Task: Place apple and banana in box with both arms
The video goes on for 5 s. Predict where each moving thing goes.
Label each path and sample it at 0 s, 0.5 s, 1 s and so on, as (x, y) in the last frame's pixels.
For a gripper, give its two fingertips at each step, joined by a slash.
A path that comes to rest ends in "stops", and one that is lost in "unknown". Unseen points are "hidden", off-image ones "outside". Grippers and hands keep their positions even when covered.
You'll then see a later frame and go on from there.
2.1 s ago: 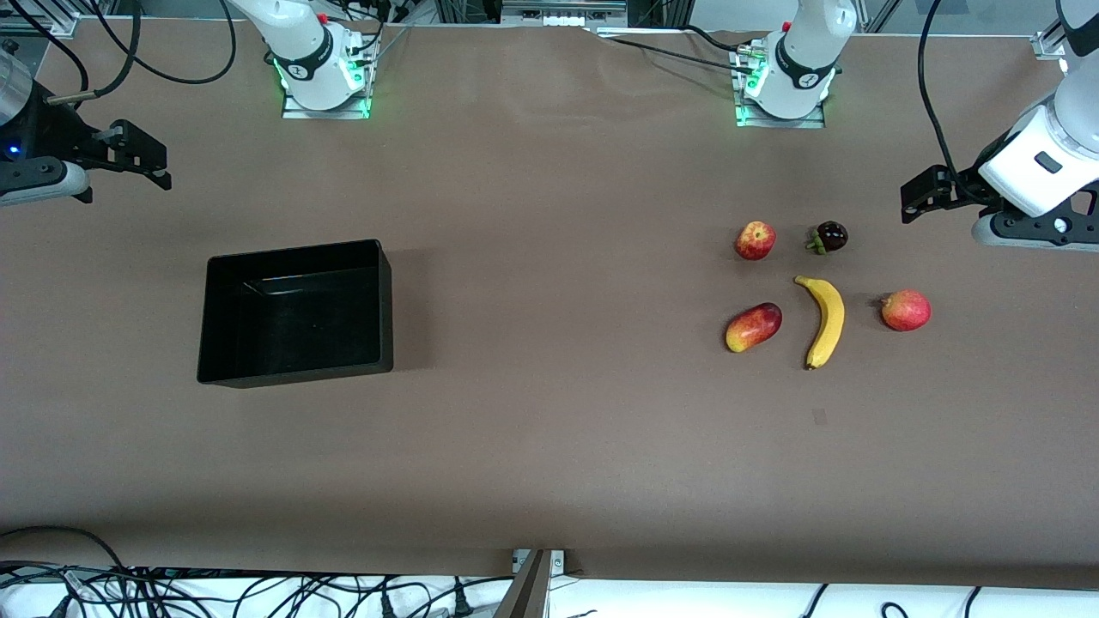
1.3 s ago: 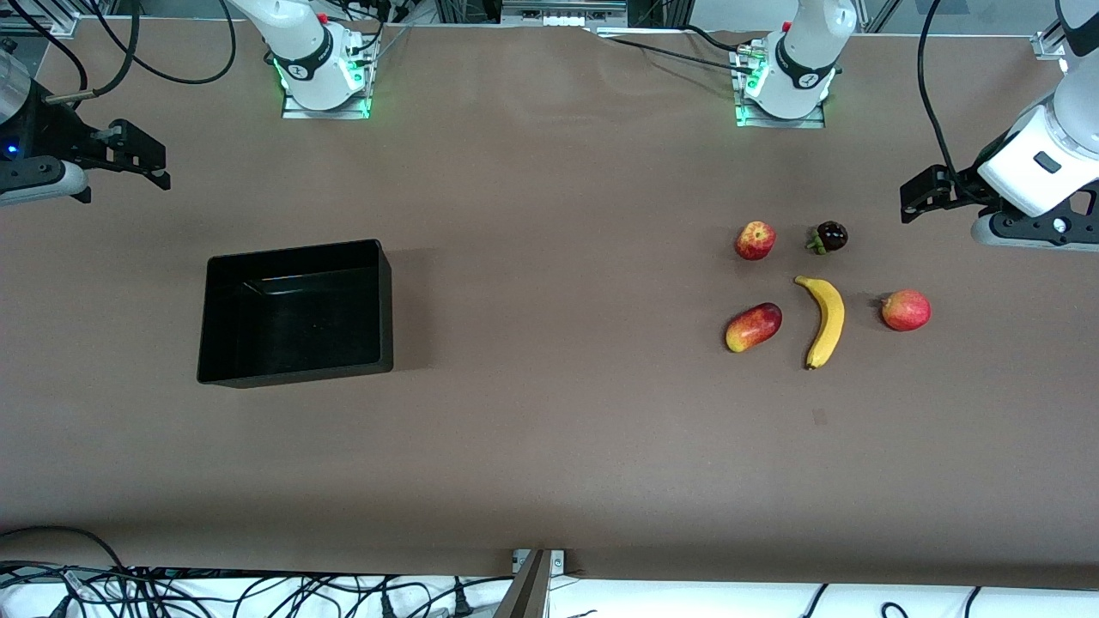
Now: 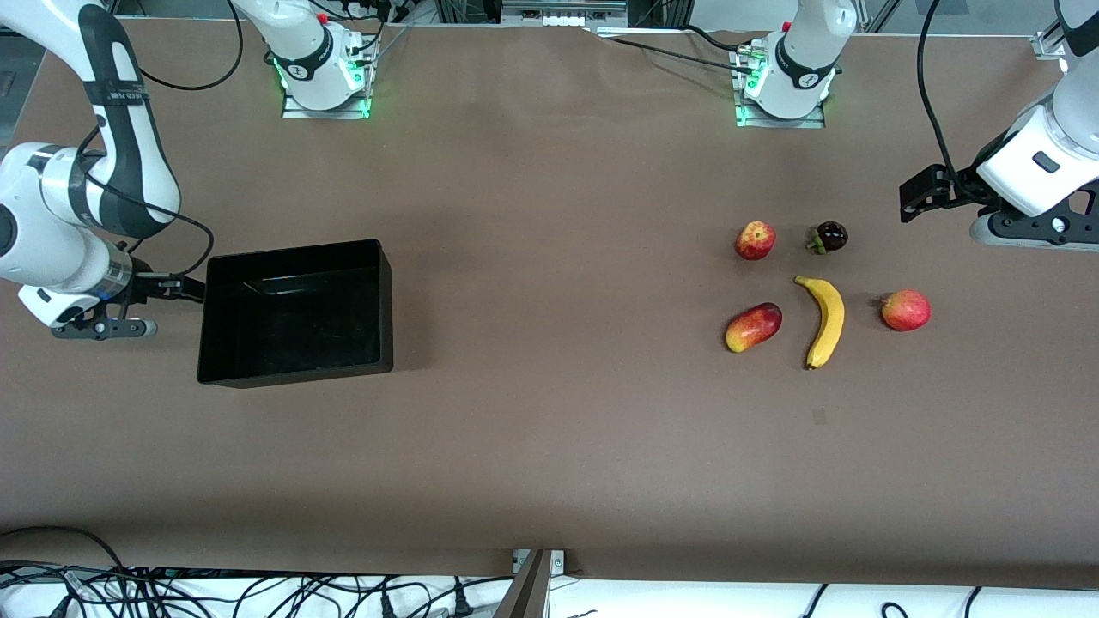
black box: (295, 312) (295, 312) (292, 316) (295, 322) (336, 337) (427, 336) (562, 317) (596, 306) (606, 304) stops
robot's right gripper: (146, 298)/(198, 298) (171, 305)/(219, 305) (194, 303)/(217, 303) (211, 305)/(214, 305) (242, 322)/(246, 321) (342, 316)/(345, 316) (476, 294)/(479, 294) (514, 280)/(517, 280) (515, 287)/(520, 287) (479, 301)/(519, 300) (363, 271)/(419, 271)

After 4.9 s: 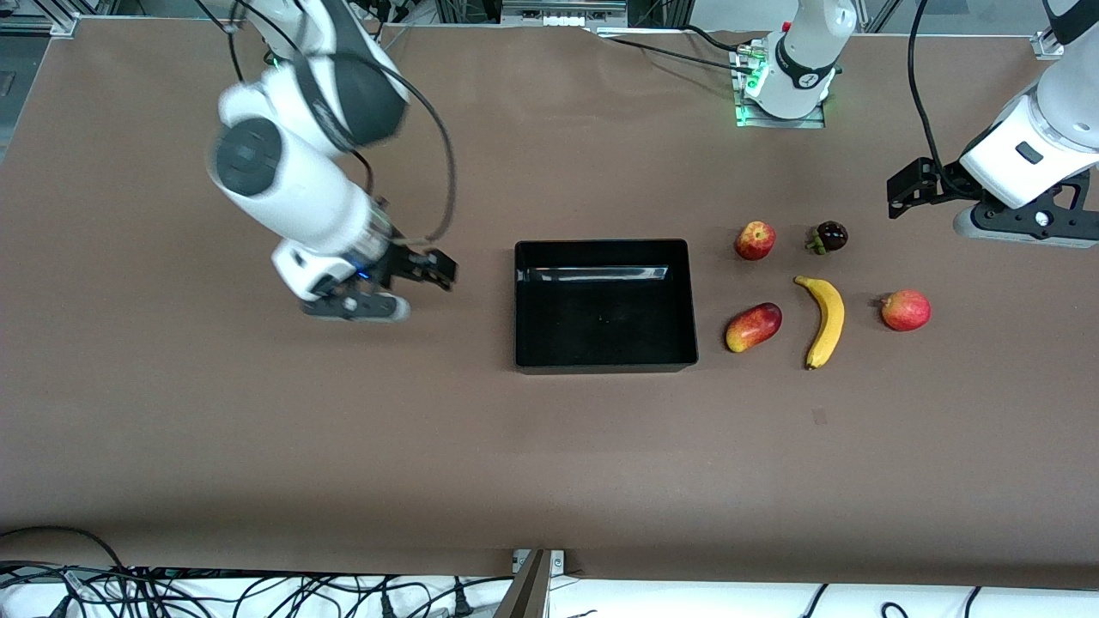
robot's left gripper: (893, 213)/(965, 219) (885, 198)/(954, 204) (815, 254)/(868, 260) (745, 256)/(790, 260) (741, 246)/(786, 252) (729, 235)/(762, 240) (729, 246)/(765, 250) (643, 272)/(678, 276) (640, 286)/(673, 289) (643, 287)/(670, 289) (635, 286)/(680, 289)
robot's right gripper: (393, 286)/(448, 287) (262, 240)/(321, 237) (145, 208)/(211, 204) (145, 215)/(211, 210) (139, 224)/(206, 220) (135, 230)/(203, 226) stops

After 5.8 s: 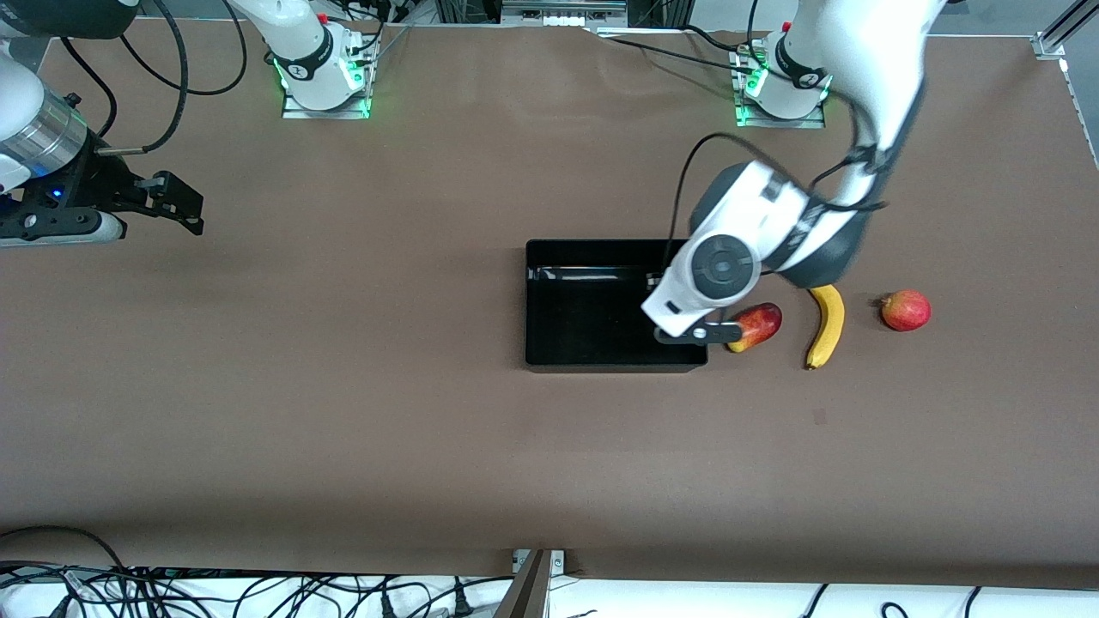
yellow banana: (826, 319) (826, 319) (826, 319) (826, 319) (826, 319) (829, 319) (741, 307) (641, 301) (592, 300) (582, 302) (579, 302)
robot's left gripper: (661, 284)/(712, 282) (678, 285)/(731, 281) (802, 321)/(858, 325) (830, 332)/(876, 347) (812, 317)/(845, 331) (828, 324)/(843, 331) (786, 321)/(803, 331) (616, 300)/(634, 306) (583, 295)/(599, 300) (595, 318)/(635, 328) (756, 284)/(818, 285)

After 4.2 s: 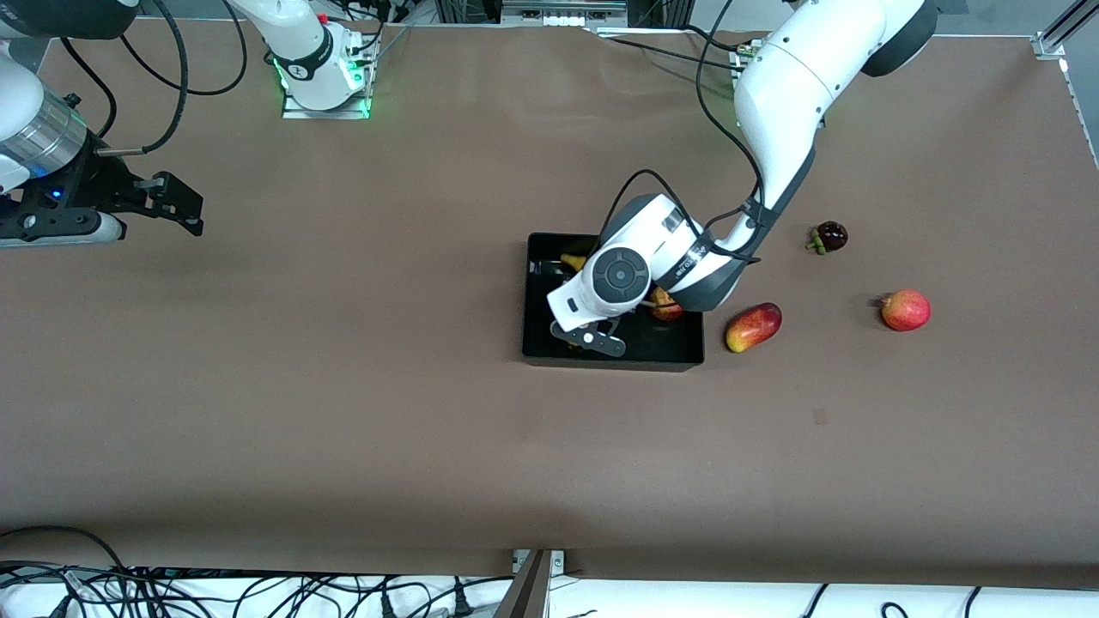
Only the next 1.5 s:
robot's left gripper: (585, 297)/(605, 304) (659, 324)/(713, 331) (810, 262)/(877, 267) (934, 245)/(1005, 252)

